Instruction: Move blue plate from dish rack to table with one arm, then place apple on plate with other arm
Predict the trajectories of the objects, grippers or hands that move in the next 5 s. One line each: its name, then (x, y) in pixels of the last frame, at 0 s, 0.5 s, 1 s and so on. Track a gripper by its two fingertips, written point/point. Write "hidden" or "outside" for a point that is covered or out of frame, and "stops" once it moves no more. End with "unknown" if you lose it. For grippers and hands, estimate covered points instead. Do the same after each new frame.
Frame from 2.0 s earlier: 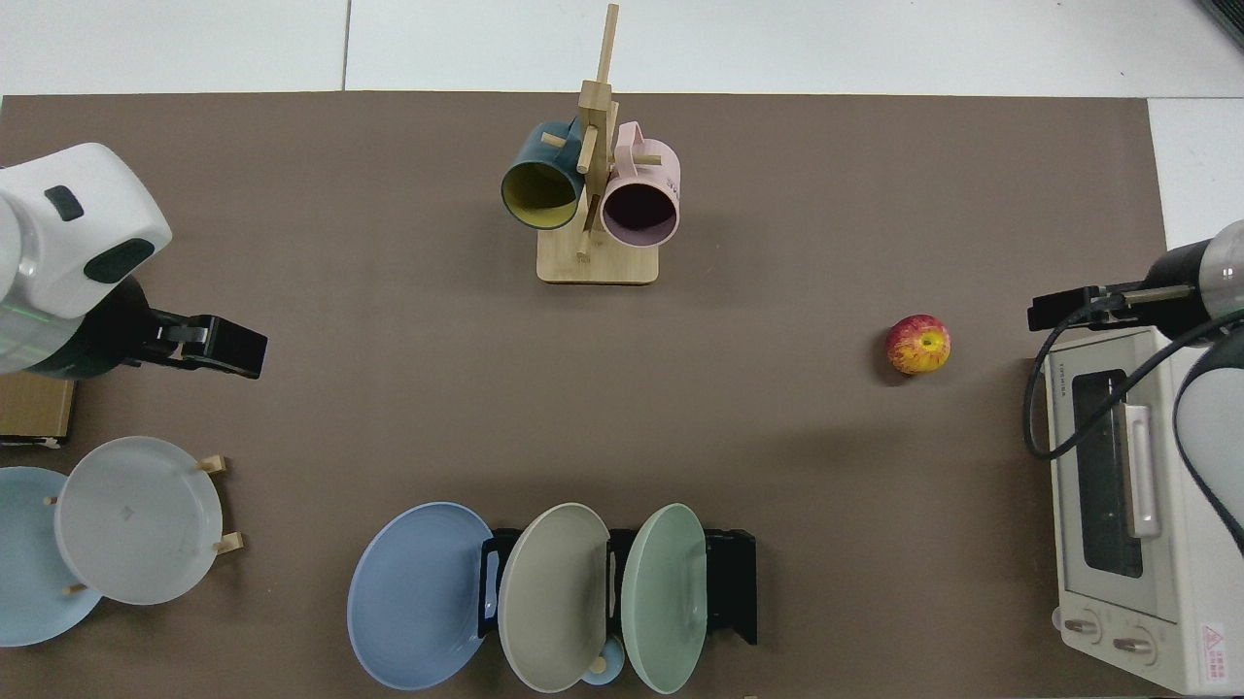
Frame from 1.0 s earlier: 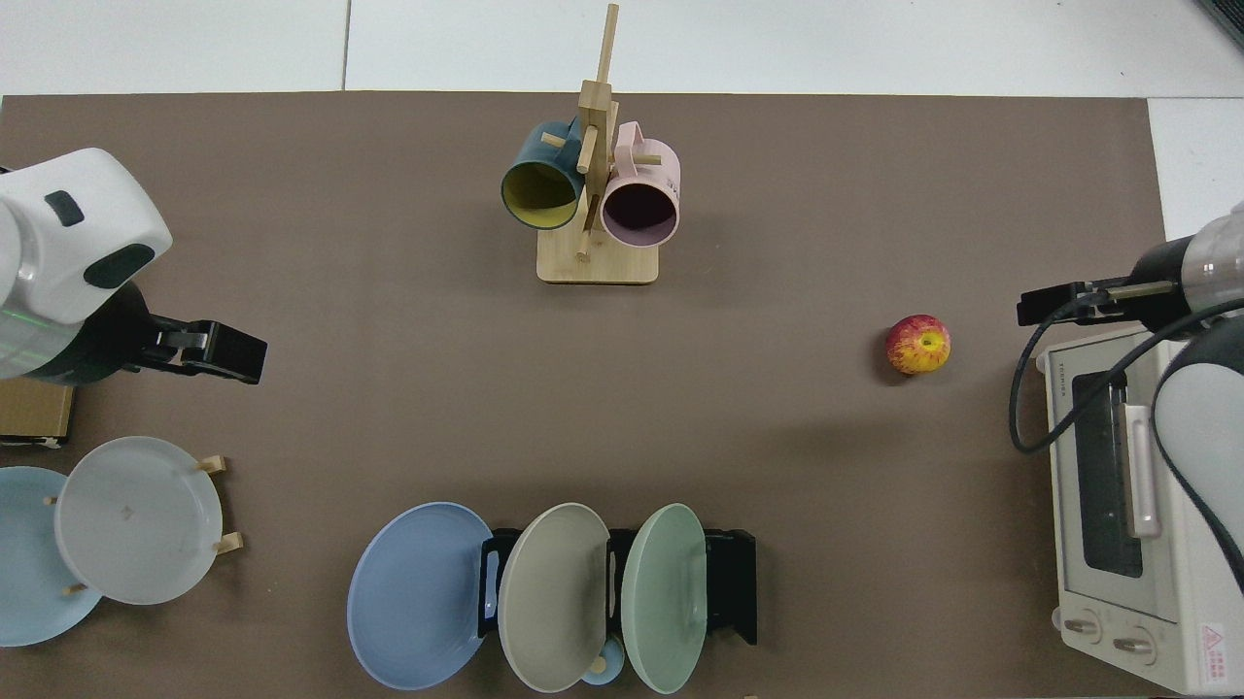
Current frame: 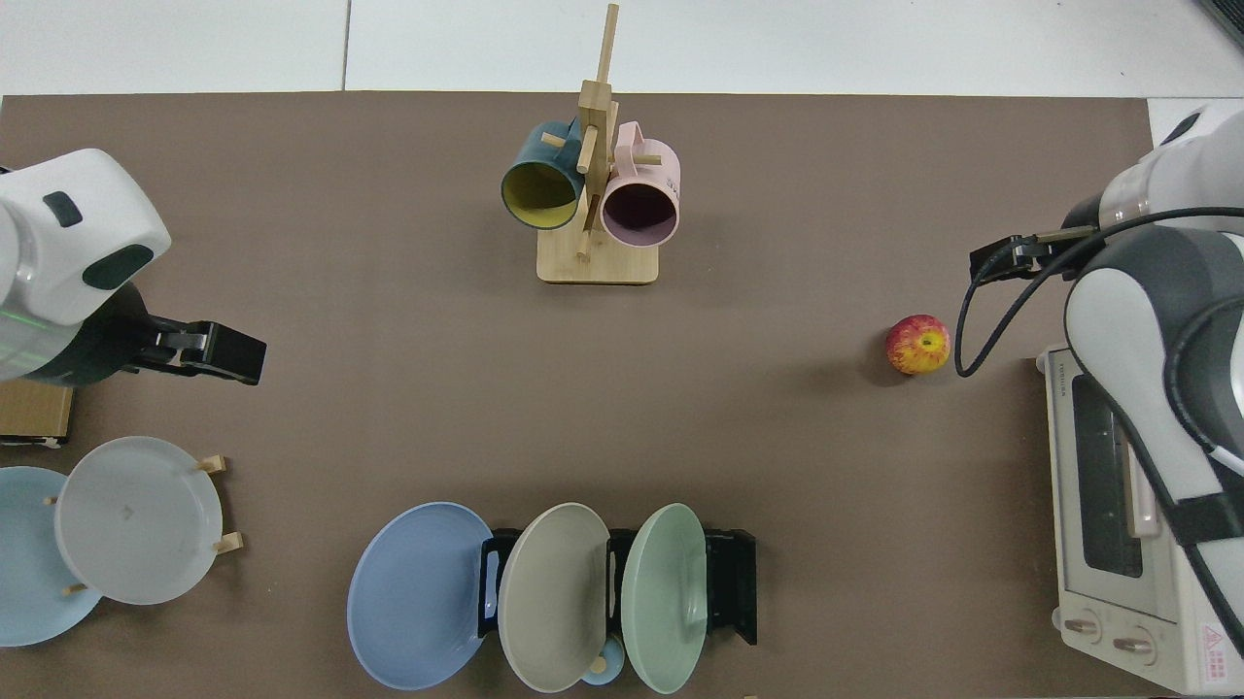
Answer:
blue plate: (422, 594) (422, 594) (422, 594) (422, 594) (423, 595) (431, 598) (432, 594) (393, 548) (395, 483) (427, 456) (516, 403)
red-yellow apple: (917, 344) (917, 344) (917, 344) (917, 344) (917, 344) (917, 344) hidden (926, 333) (940, 321) (953, 317) (983, 311)
left gripper: (264, 346)/(259, 381) (264, 348)/(259, 382) (308, 420)/(302, 451) (401, 538)/(395, 564) (437, 580)/(431, 605) (445, 585)/(439, 610) (446, 585)/(440, 608) (400, 541)/(396, 564) (364, 473)/(362, 496) (395, 446)/(393, 469) (481, 394)/(479, 415)
right gripper: (974, 254)/(976, 282) (949, 254)/(953, 282) (924, 262)/(930, 295) (912, 298)/(923, 346) (912, 313)/(923, 371) (912, 317)/(924, 371) (914, 315)/(926, 368) (920, 306)/(932, 361) (934, 292)/(946, 349) (947, 287)/(959, 346) (977, 280)/(988, 340)

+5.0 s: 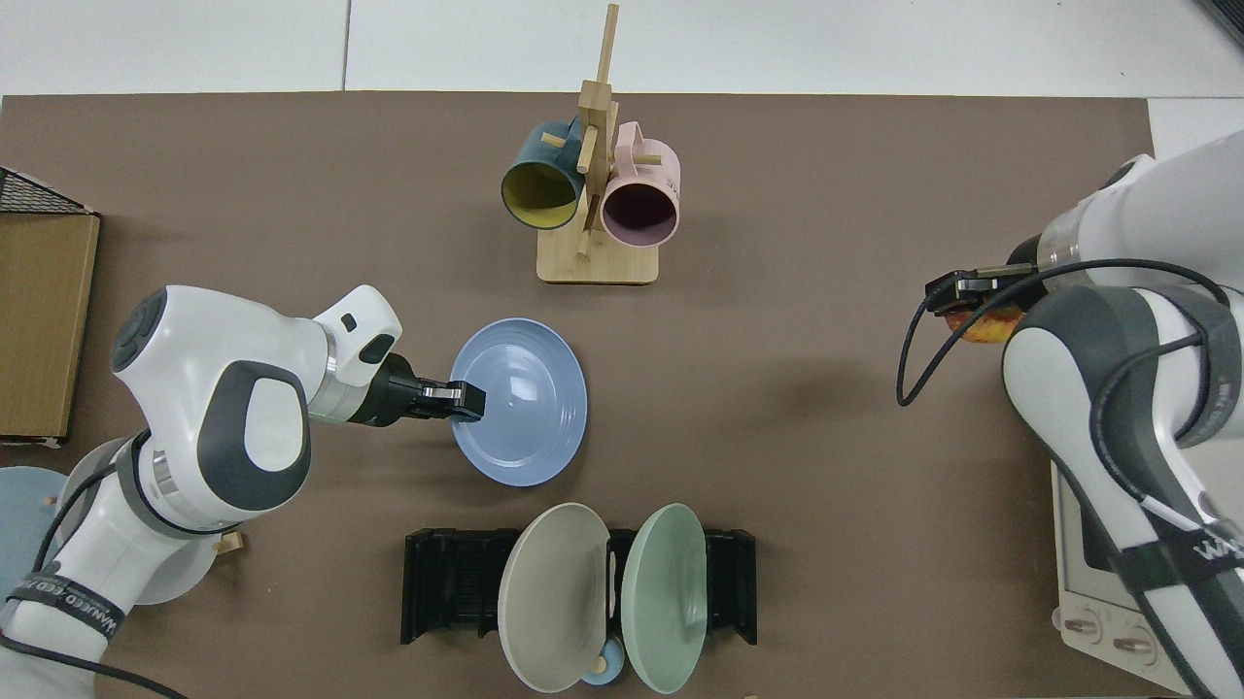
blue plate: (519, 402) (546, 398) (550, 392) (568, 392) stops
red-yellow apple: (984, 311) (984, 311) (984, 311) (973, 314) (912, 326) (790, 361) (706, 378) (622, 381) hidden hidden (571, 421)
left gripper: (484, 392)/(482, 414) (513, 390)/(513, 412) (517, 386)/(515, 408) (510, 378)/(509, 400) (425, 357)/(419, 385) (352, 357)/(347, 389) (322, 353)/(316, 384) (319, 338)/(311, 369) (317, 338)/(309, 369) (307, 336)/(301, 369) (305, 336)/(299, 369)
right gripper: (978, 280)/(989, 340) (978, 280)/(989, 340) (978, 280)/(989, 340) (967, 283)/(978, 343) (906, 295)/(917, 356) (789, 330)/(792, 390) (707, 346)/(706, 407) (613, 354)/(606, 414) (572, 376)/(564, 432) (575, 392)/(567, 446) (574, 370)/(566, 431)

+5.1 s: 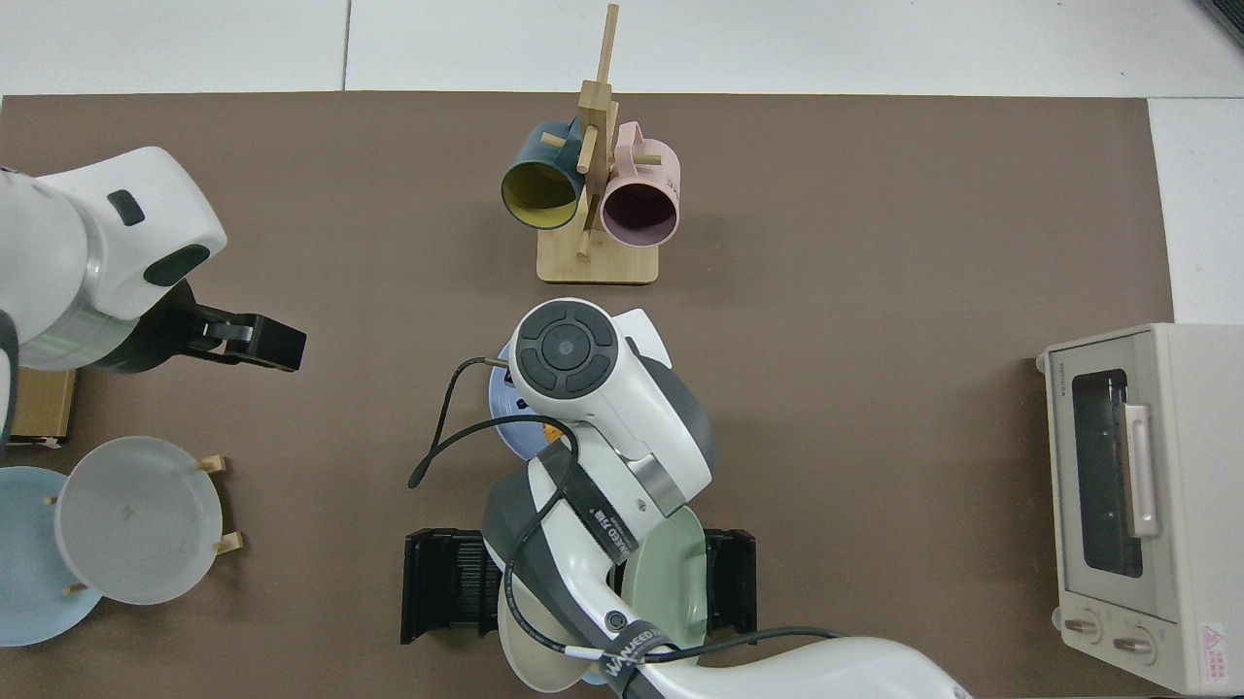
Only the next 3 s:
right gripper: (573, 365)/(566, 427) (683, 294)/(683, 339) (837, 249)/(840, 284) (973, 236)/(974, 265) (1019, 238)/(1019, 269) (1007, 240)/(1007, 274) (1009, 239)/(1009, 274)

